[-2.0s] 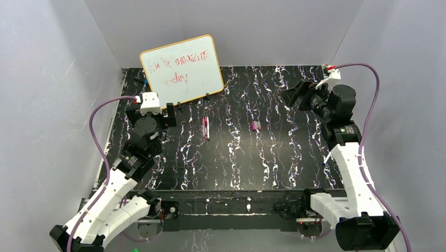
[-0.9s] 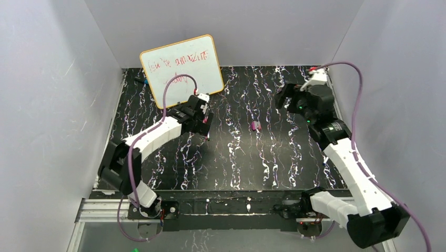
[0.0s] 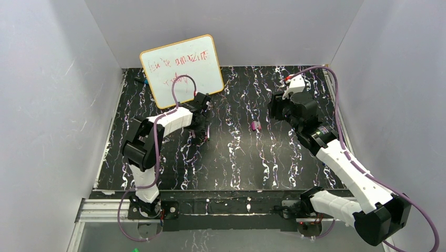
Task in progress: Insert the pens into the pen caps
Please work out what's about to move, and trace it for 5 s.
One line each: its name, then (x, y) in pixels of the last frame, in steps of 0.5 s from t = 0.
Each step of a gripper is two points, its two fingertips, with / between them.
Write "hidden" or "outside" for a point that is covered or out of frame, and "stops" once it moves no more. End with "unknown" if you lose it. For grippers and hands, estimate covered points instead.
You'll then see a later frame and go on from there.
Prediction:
pink highlighter pen with red tip: (202, 127) (199, 127) (199, 125) (199, 124) (198, 117) (206, 118) (214, 117) (216, 117) (216, 121) stops
robot's left gripper: (191, 129)/(202, 130) (193, 128)/(200, 128) (199, 124)/(200, 123) (198, 124)/(199, 124) (195, 123)/(196, 123) (210, 122)/(211, 122) (216, 117)/(216, 117) (217, 120)/(217, 121) stops
robot's right gripper: (268, 104)/(279, 102) (266, 106)/(277, 104) (266, 106)/(278, 104) (266, 106)/(278, 104) (243, 118)/(256, 112) (229, 124)/(232, 116) (221, 126)/(224, 115) (216, 126)/(220, 115) (212, 124)/(216, 114) (212, 120)/(214, 113) (211, 117)/(211, 117)

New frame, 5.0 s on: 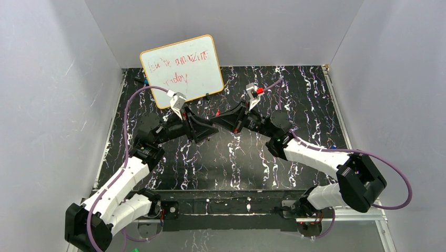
pink highlighter pen with red tip: (215, 121) (213, 119) (212, 120) (198, 122) (195, 123) (194, 123) (194, 123) (194, 123) (194, 123) (194, 124) (202, 126)
translucent pale pink pen cap: hidden hidden hidden (259, 125) (259, 125) (259, 125) (259, 125) (260, 126) (260, 126) (261, 126) (257, 110)
robot's left gripper: (216, 124)/(219, 129) (220, 132)/(220, 133) (218, 133)/(219, 134) (199, 134)/(201, 134) (196, 136)/(198, 136) (196, 136)/(198, 137) (196, 136)/(198, 137) (196, 136)/(197, 137) (196, 136)/(197, 137) (196, 137)/(198, 137) (210, 138)/(211, 139)
robot's right gripper: (211, 117)/(211, 117) (209, 114)/(209, 114) (208, 118)/(213, 110) (260, 100)/(271, 105) (258, 116)/(263, 116) (260, 119)/(266, 118) (259, 122)/(265, 121) (258, 123)/(263, 122) (258, 123)/(262, 123) (261, 124)/(261, 124) (256, 99)/(256, 99)

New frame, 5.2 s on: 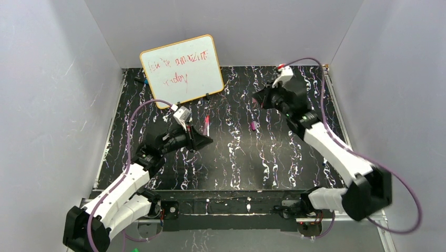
pink highlighter pen with red tip: (206, 127) (210, 126) (210, 127) (211, 127) (212, 127) (213, 128) (214, 129) (218, 128) (217, 125) stops
translucent pale pink pen cap: (254, 101) (233, 102) (218, 108) (216, 110) (216, 113) (215, 112) (219, 104) stops
robot's left gripper: (212, 139)/(213, 139) (220, 140)/(220, 141) (221, 141)/(221, 141) (221, 142)/(221, 142) (221, 141)/(221, 142) (223, 144)/(222, 146) (224, 144)/(224, 145) (227, 143)/(227, 144) (227, 139)/(227, 140) stops
robot's right gripper: (254, 95)/(254, 95) (232, 98)/(232, 98) (216, 104)/(216, 104) (215, 105)/(215, 105) (216, 110)/(216, 110) (214, 107)/(214, 107) (219, 100)/(219, 100) stops

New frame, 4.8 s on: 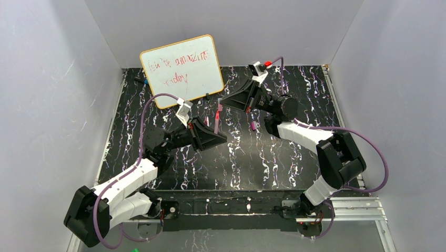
pink highlighter pen with red tip: (217, 123) (217, 123) (217, 122) (217, 122) (217, 121) (218, 119) (221, 113) (220, 109) (220, 107) (216, 113) (215, 116)
translucent pale pink pen cap: (220, 105) (220, 103) (219, 102) (219, 103) (219, 103) (219, 103) (222, 101) (224, 97) (224, 95) (219, 103) (217, 106)
robot's left gripper: (227, 138)/(227, 139) (227, 138)/(227, 139) (227, 138)/(227, 139) (228, 137)/(228, 138) (228, 137)/(228, 138) (230, 134)/(230, 135) (232, 127)/(232, 128) (227, 121)/(226, 122) (226, 120)/(225, 121) (222, 130)/(222, 131) (222, 132)/(221, 133)
robot's right gripper: (219, 100)/(219, 100) (219, 98)/(219, 98) (218, 97)/(218, 97) (218, 98)/(218, 98) (218, 98)/(218, 98) (218, 98)/(218, 98) (220, 96)/(220, 96) (225, 94)/(225, 94) (222, 93)/(222, 93) (214, 111)/(213, 107) (213, 115)/(210, 108)

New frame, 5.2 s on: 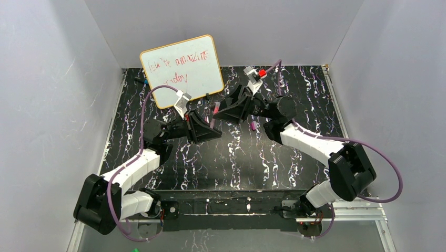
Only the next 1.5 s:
robot's left gripper: (222, 133)/(221, 133) (222, 135)/(222, 136) (223, 126)/(222, 127) (218, 121)/(217, 122)
robot's right gripper: (212, 115)/(210, 108) (209, 109)/(209, 109) (211, 101)/(211, 100) (209, 96)/(209, 96)

